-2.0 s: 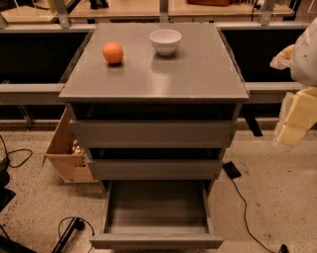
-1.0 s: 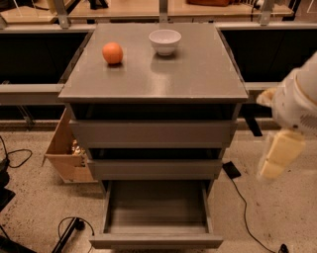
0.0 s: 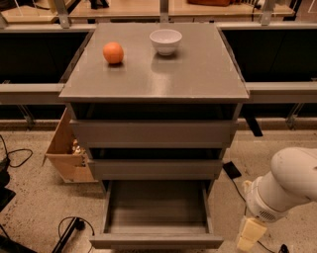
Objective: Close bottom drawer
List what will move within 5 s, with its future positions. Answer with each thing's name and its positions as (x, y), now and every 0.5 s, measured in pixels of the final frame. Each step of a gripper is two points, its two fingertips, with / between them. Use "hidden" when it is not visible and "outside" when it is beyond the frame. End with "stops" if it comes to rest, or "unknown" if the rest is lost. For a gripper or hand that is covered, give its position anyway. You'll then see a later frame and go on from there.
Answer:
robot gripper with yellow fingers: (244, 184)/(241, 251) (238, 194)/(233, 251) (235, 197)/(229, 251) (224, 215)/(220, 251) (217, 219)/(212, 251) (213, 228)/(209, 251) (208, 237)/(205, 251) (204, 251)/(201, 251) (199, 251)/(197, 251) (192, 251)/(192, 251) (186, 251)/(187, 251)

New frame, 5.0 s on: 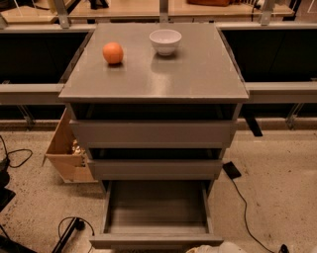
gray drawer: (157, 214) (157, 214) (157, 212) (157, 209) (157, 204) (157, 200) (157, 196) (157, 192) (157, 190) (157, 188) (157, 187)
robot gripper with yellow fingers: (186, 251)/(187, 251) (184, 251)/(186, 251) (183, 249)/(184, 251) (182, 245)/(183, 247) (184, 236)/(185, 239) (186, 227)/(187, 229) (187, 219)/(188, 222) (187, 212)/(188, 215) (188, 207)/(189, 210) (188, 203)/(189, 206) (189, 200)/(189, 209)

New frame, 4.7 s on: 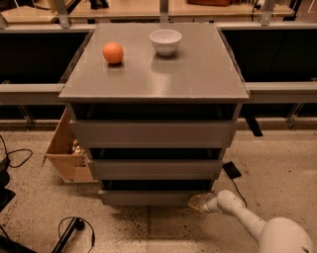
robot gripper with yellow fingers: (188, 202)/(189, 205) (189, 199)/(189, 211) (190, 197)/(189, 218) (191, 196)/(189, 220) (191, 201)/(190, 216) (191, 206)/(191, 212) (203, 202)/(204, 205) (219, 194)/(220, 199) (225, 195)/(226, 201) (228, 198)/(229, 204) outside

